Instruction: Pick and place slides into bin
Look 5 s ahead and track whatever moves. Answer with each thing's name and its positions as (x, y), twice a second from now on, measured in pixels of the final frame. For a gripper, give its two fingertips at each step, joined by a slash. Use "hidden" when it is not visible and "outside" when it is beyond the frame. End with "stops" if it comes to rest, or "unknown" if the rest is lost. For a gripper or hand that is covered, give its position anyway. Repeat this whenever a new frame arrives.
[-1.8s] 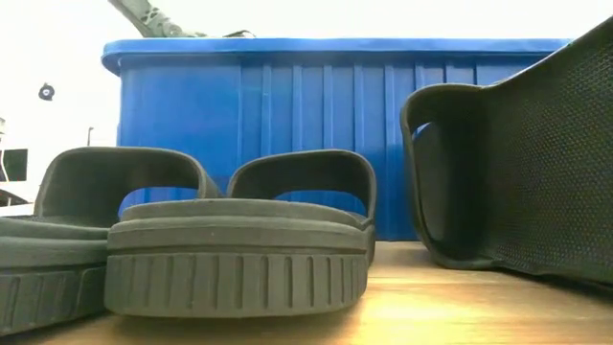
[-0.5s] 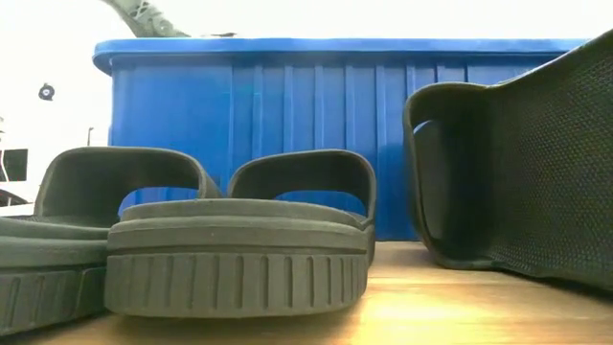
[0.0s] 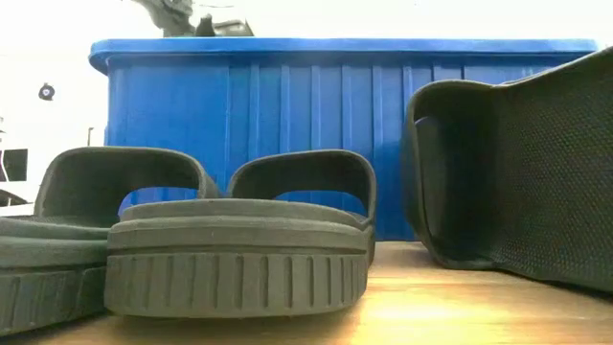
left gripper: (211, 96)/(254, 98) (225, 64)/(273, 67) (239, 32)/(292, 36) outside outside outside outside outside outside outside outside

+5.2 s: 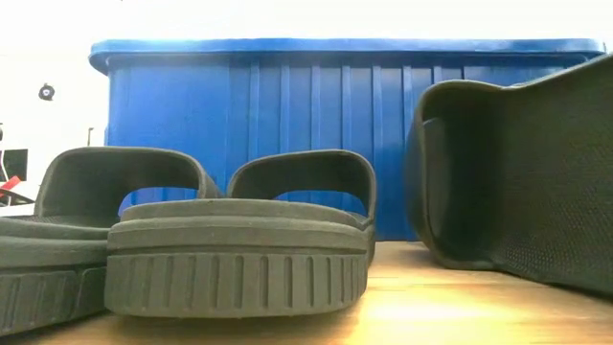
black slide sandal: (525, 172) (520, 170) (513, 168) (514, 176) (510, 180) stops
black slide sandal: hidden hidden hidden (534, 70) (519, 25) hidden hidden (354, 5) (351, 17) hidden hidden
right gripper: outside outside outside outside outside outside outside outside (309, 34)/(323, 39) (311, 94)/(324, 96) (278, 129)/(292, 134)

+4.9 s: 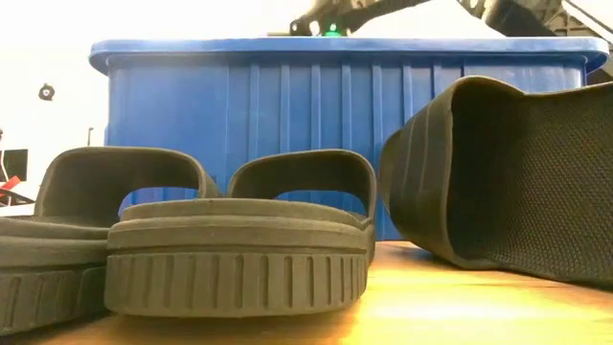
right gripper: (283, 125)/(297, 128) (267, 139)/(284, 144) (262, 135)/(283, 140) (254, 124)/(277, 128) (249, 115)/(274, 119) (261, 125)/(286, 130) (273, 136)/(297, 140) (280, 143)/(304, 148) (269, 140)/(294, 144) (280, 142)/(307, 147) (294, 147)/(321, 151)

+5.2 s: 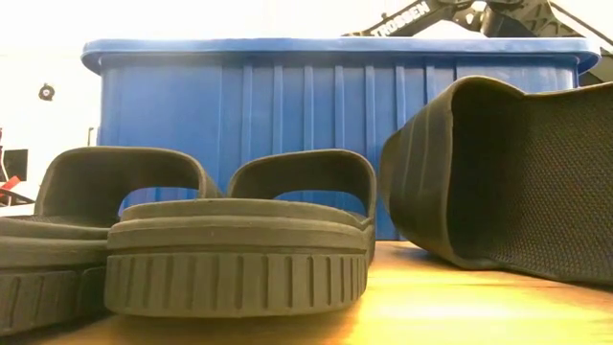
black slide sandal: (510, 180) (510, 180) (510, 180) (510, 180) (510, 180) (510, 180) hidden hidden hidden (263, 19) hidden
right gripper: (299, 149)/(326, 153) (283, 107)/(310, 111) (276, 67)/(305, 69) outside (449, 20)/(498, 0) (432, 70)/(485, 70) outside outside outside outside (297, 81)/(310, 86)

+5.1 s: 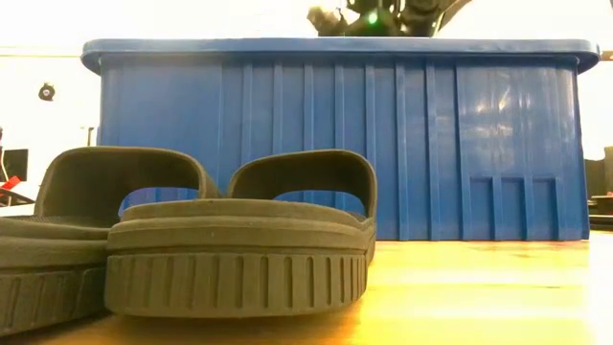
right gripper: (297, 81)/(310, 86) (268, 120)/(282, 127) (268, 123)/(282, 129) (272, 128)/(285, 135) (275, 133)/(289, 140) (274, 136)/(292, 145) (271, 133)/(293, 150) (261, 60)/(276, 84) (255, 6)/(263, 34) outside (326, 0)/(336, 11)

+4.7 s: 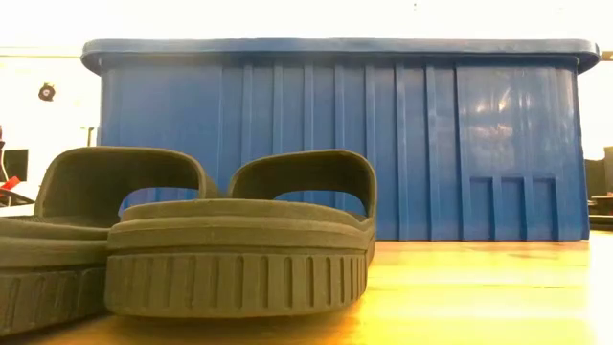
right gripper: outside (326, 0)/(336, 11) (228, 71)/(252, 100) (197, 56)/(231, 83) outside outside (517, 7)/(532, 24) outside outside outside outside

